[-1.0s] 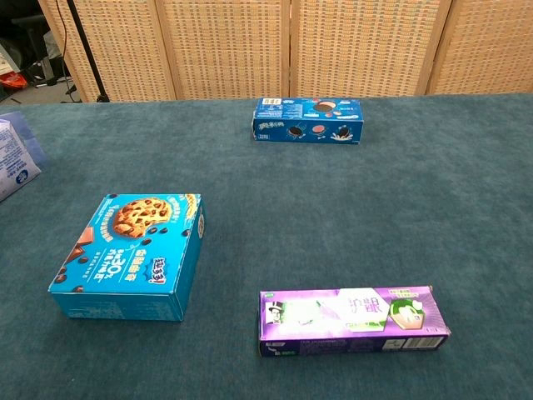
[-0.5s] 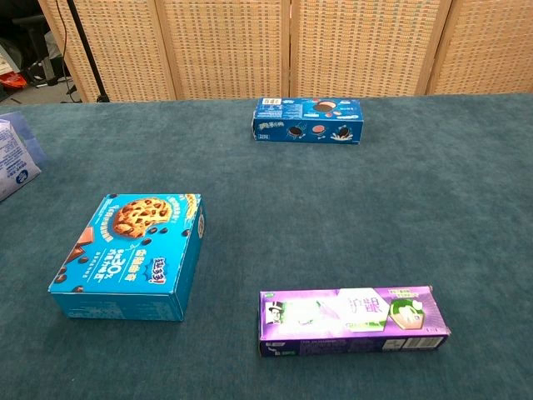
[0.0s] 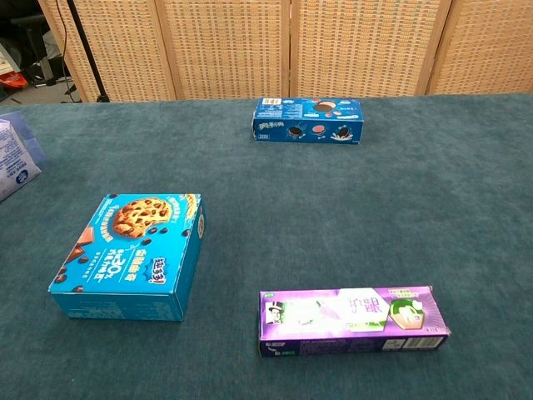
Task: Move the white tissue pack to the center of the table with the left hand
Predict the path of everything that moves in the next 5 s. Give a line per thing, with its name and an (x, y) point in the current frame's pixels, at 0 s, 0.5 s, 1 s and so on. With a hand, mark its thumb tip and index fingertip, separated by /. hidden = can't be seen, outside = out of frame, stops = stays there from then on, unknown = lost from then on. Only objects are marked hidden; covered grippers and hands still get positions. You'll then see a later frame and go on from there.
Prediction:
white tissue pack: (0, 165) (5, 156) (31, 143) (37, 142) (37, 142) (37, 142) (90, 147) (146, 148) (164, 148) (170, 151) (170, 151)
black robot hand: outside outside outside outside outside outside (85, 110)/(99, 97) (132, 104)/(145, 89) (154, 94)/(166, 79) (127, 88)/(140, 72) (81, 93)/(97, 78)

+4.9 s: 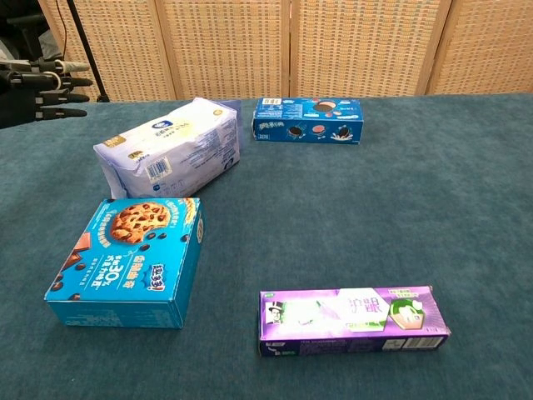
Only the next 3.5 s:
white tissue pack: (170, 151) (170, 151) (208, 153) (247, 157) (285, 161) (309, 165) (314, 166) (314, 166)
black robot hand: (74, 83)/(90, 67) (109, 132)/(127, 124) (162, 130)/(178, 122) (204, 136)/(220, 126) (243, 150)/(255, 137) (263, 150)/(274, 136) (199, 99)/(214, 81) outside

